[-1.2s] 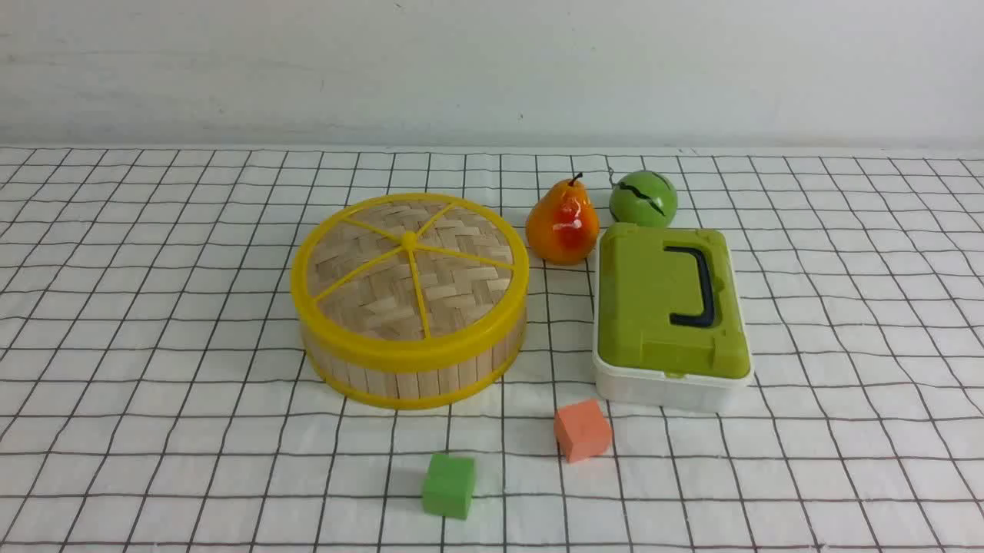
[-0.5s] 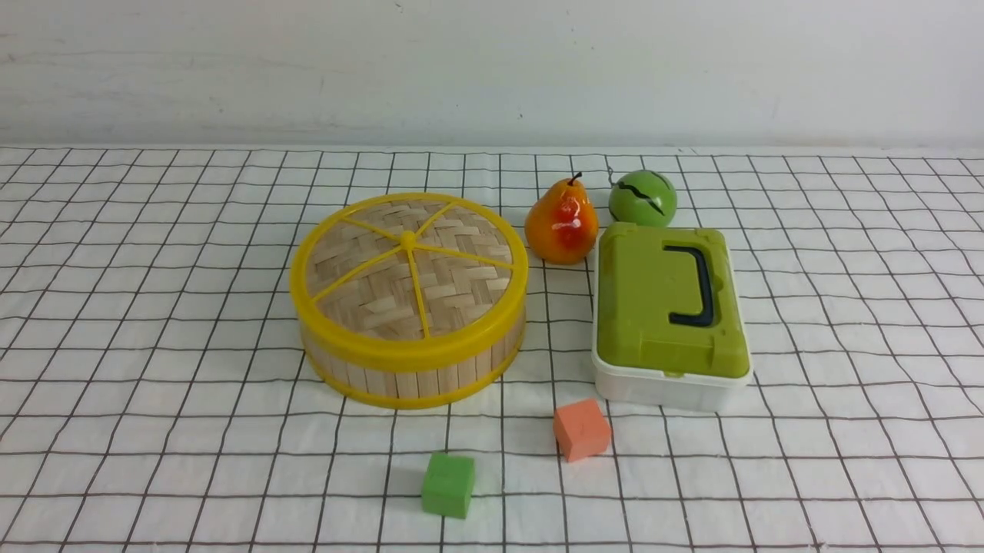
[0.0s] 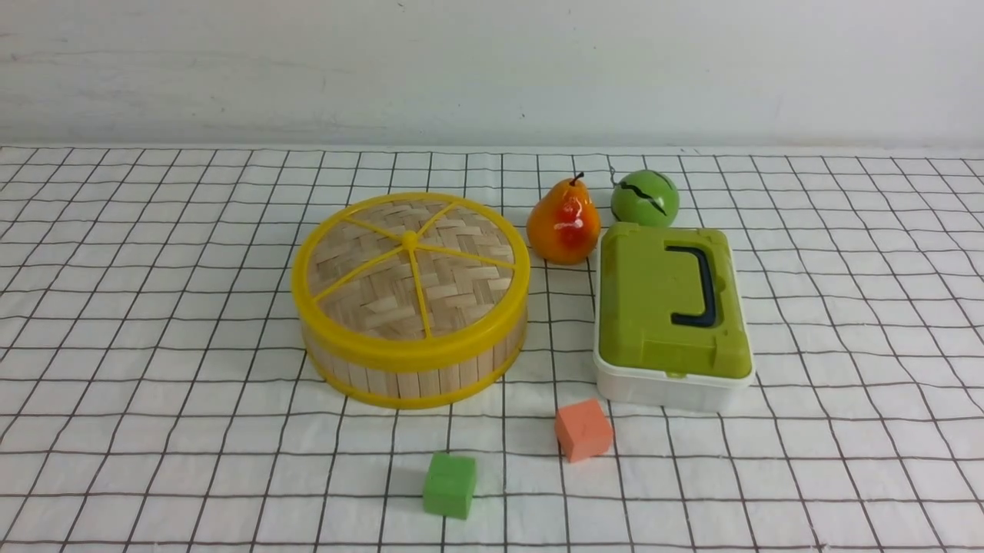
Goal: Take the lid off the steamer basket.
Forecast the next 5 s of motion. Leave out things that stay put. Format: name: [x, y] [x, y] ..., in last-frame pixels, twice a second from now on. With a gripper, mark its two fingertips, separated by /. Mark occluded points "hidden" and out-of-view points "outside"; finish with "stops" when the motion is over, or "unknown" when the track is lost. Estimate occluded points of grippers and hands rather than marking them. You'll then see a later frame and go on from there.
yellow-rimmed woven bamboo steamer lid: [411, 275] [411, 275] [411, 275] [411, 275] [411, 275] [411, 275] [394, 238] [378, 201] [264, 109] [126, 248] [146, 328]
robot's left gripper: outside outside outside outside [8, 140]/[9, 140] [313, 170]/[313, 170] [380, 199]/[414, 207] [405, 237]/[419, 241] [258, 29]/[275, 32] [77, 223]/[94, 220] [125, 290]/[149, 285]

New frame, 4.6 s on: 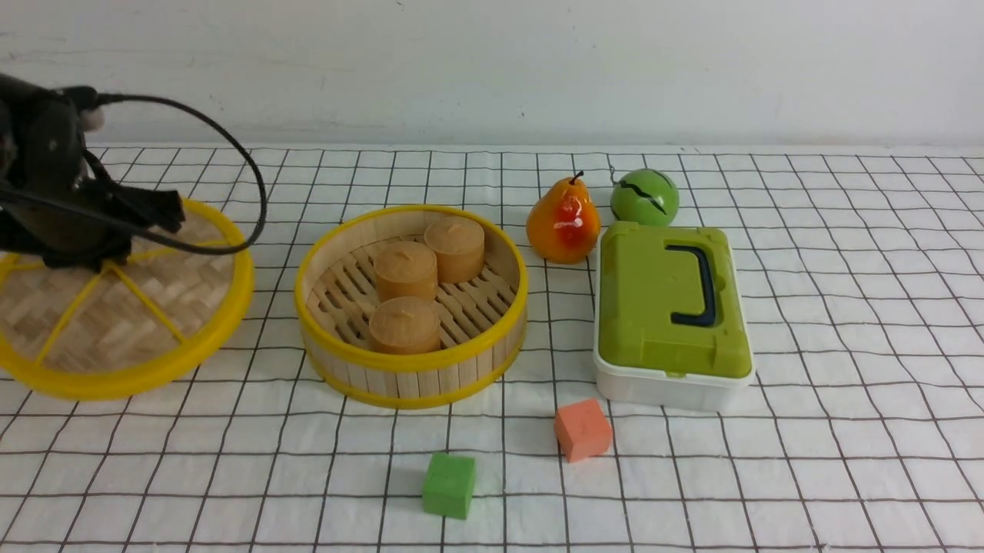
yellow-rimmed woven bamboo steamer lid: [117, 298] [153, 335] [160, 343] stops
robot's left gripper: [100, 256]/[116, 254] [117, 276]/[151, 269] outside outside outside outside stops

